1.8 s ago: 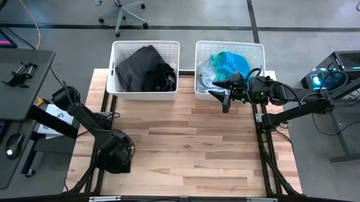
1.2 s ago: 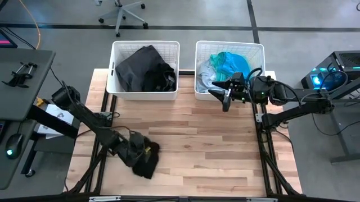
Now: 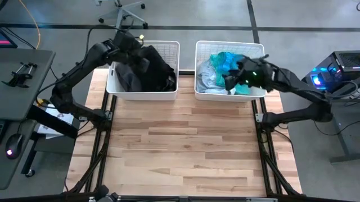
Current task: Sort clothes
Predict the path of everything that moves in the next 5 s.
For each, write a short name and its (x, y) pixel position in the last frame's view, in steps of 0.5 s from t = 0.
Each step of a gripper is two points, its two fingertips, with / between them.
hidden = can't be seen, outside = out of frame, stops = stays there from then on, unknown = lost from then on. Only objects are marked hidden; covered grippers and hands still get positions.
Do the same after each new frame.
black garment: (154, 69) (159, 74) (157, 95) (156, 111) (156, 101) (156, 91) (154, 86) stops
white basket of dark clothes: (143, 71) (143, 71) (140, 92) (138, 107) (140, 98) (142, 89) (139, 83) (136, 82) stops
white basket of light clothes: (230, 71) (230, 71) (229, 86) (228, 96) (227, 90) (226, 85) stops
robot's left gripper: (144, 60)/(148, 63) (139, 88)/(143, 91) (140, 101)/(143, 104) (142, 120)/(142, 123) (148, 131)/(148, 131) (143, 109)/(143, 109) (123, 97)/(123, 97) (136, 109)/(136, 109) (139, 111)/(139, 111) (139, 110)/(139, 110) (140, 114)/(140, 114)
robot's right gripper: (222, 75)/(228, 72) (224, 91)/(229, 88) (222, 106)/(227, 102) (229, 130)/(228, 123) (219, 122)/(222, 115) (218, 112)/(222, 105) (225, 113)/(228, 106) (240, 120)/(240, 118) (234, 131)/(234, 131) (226, 121)/(226, 121) (223, 118)/(223, 118)

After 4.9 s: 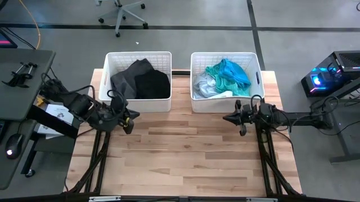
robot's left gripper: (140, 113)/(140, 113) (143, 115)/(143, 115) (143, 116)/(143, 116) (156, 114)/(156, 114) (155, 113)/(155, 113) (139, 105)/(139, 105) (134, 109)/(134, 109) (137, 116)/(137, 116) (133, 128)/(133, 128) (141, 120)/(141, 120) (141, 120)/(141, 120)

